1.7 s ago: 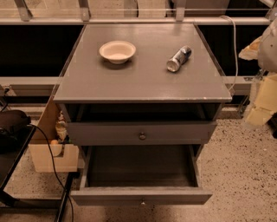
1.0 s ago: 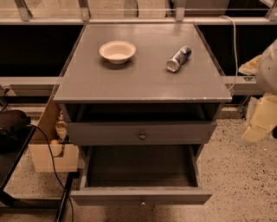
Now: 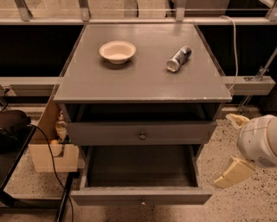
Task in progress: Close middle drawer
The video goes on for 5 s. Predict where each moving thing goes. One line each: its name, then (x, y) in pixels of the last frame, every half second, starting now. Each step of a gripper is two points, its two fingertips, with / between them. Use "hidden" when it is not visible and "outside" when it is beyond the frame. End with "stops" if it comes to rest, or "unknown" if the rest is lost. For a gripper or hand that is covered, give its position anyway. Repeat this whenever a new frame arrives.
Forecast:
robot gripper: (226, 116)/(213, 184) (226, 123)/(212, 190) (226, 139)/(211, 204) (224, 159)/(211, 219) (222, 163)/(210, 220) (215, 175)/(206, 220) (205, 197)/(203, 220) (197, 218)/(199, 220) (194, 220)/(195, 220) (193, 220)/(194, 220) (190, 218)/(191, 219)

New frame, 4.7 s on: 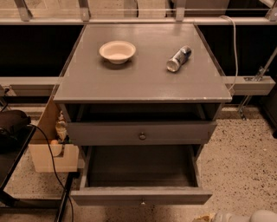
grey wooden drawer with knob: (142, 173) (142, 173) (142, 173) (142, 173) (142, 173) (142, 172) (142, 170) (142, 166) (142, 156) stops
robot gripper: (192, 220)/(193, 220) (189, 216)/(190, 218) (186, 211)/(186, 214) (183, 207)/(183, 210) (180, 203)/(180, 206) (177, 200)/(178, 203) (174, 196)/(174, 199) (171, 191)/(171, 194) (169, 179)/(169, 182) (169, 178)/(169, 181) (168, 174)/(169, 177)

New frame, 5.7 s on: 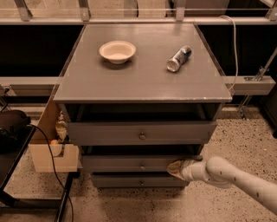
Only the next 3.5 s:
robot gripper: (167, 167)/(168, 170) (167, 166)/(168, 169) (168, 166)/(168, 168) (168, 169)/(169, 171) (169, 171)/(169, 174) (169, 173)/(170, 176) (169, 173)/(170, 176) (171, 165)/(169, 185)

